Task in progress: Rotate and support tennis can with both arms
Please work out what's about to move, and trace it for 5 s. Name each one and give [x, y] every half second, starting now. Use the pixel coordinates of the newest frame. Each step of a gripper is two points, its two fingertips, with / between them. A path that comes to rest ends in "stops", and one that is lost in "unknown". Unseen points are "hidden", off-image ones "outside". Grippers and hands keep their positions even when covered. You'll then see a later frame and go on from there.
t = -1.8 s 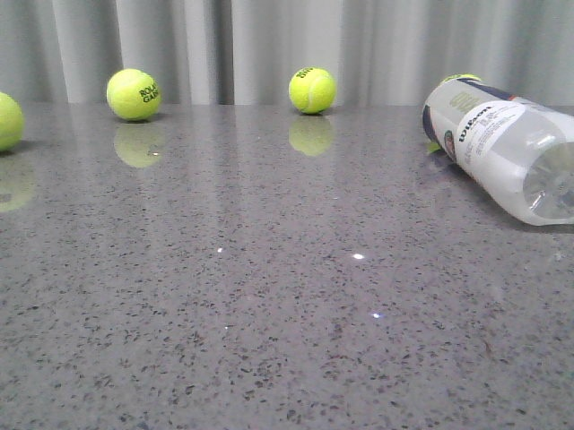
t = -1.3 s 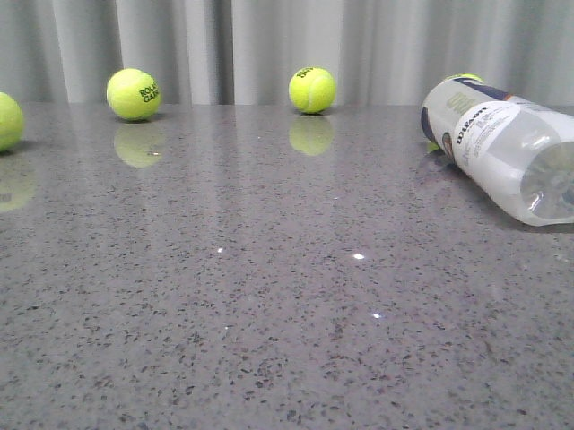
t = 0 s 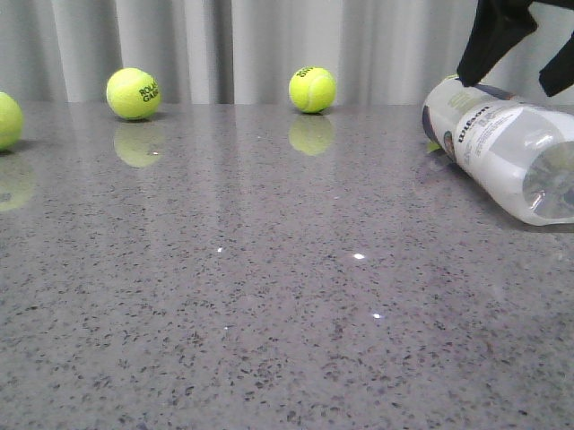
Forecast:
Wilson tennis ball can: [509, 147] [508, 139] [475, 54] [422, 67] [363, 104] [305, 141] [306, 142] [309, 152] [315, 180] [319, 192] [315, 180]
robot's right gripper: [517, 119]/outside [503, 161]/[561, 169] [485, 86]/[532, 91] [359, 99]/[363, 68] [332, 188]/[323, 152] [332, 193]/[322, 151] [333, 186]/[323, 143] [343, 130]/[342, 93] [350, 81]/[375, 64] [364, 2]/[411, 6] outside

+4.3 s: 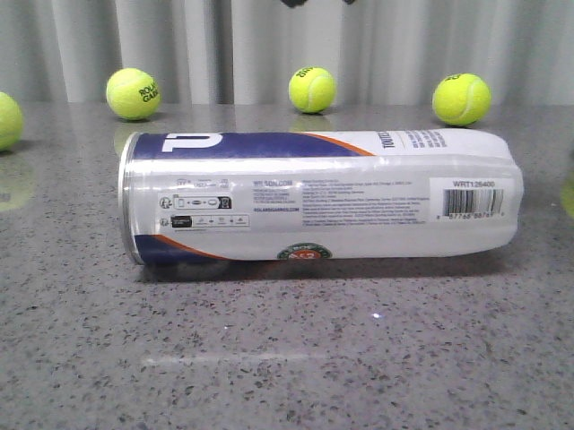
Wilson tennis ball can: [320, 195] [317, 188] [310, 162] [306, 148] [310, 161] [315, 180] [315, 182] [308, 159] [307, 152] [308, 154] [314, 173]
robot's right gripper: [345, 49]/[384, 44] outside outside outside outside outside stops

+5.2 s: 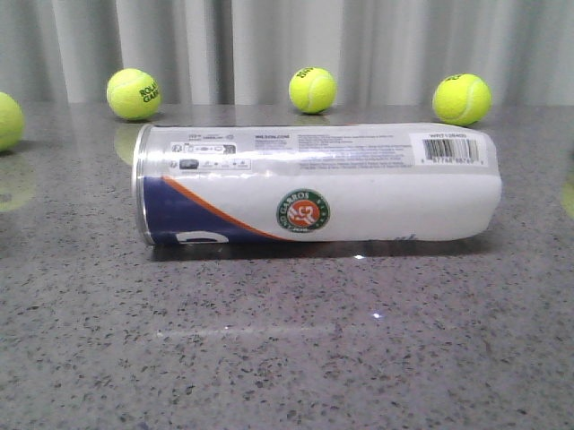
Wilson tennis ball can: [317, 184] [314, 177] [312, 167] [311, 162] [320, 172] [319, 126] [197, 30] [8, 61] [5, 144] [2, 147] [0, 146]
robot's left gripper: outside outside [92, 68]/[139, 5] [177, 157]/[220, 100] [257, 184]/[292, 128] [295, 100]/[297, 95] outside outside outside outside outside

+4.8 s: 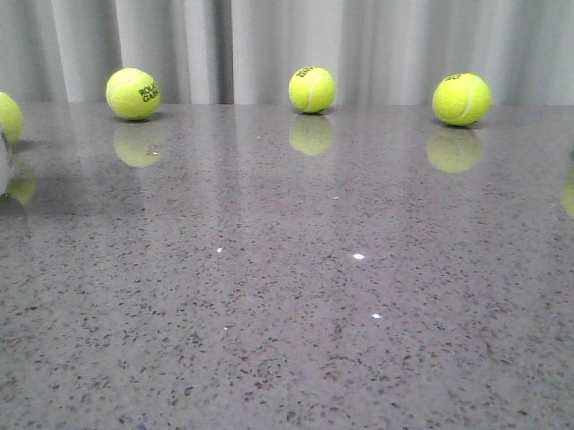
Wilson tennis ball can: [0, 150] [0, 139] stops

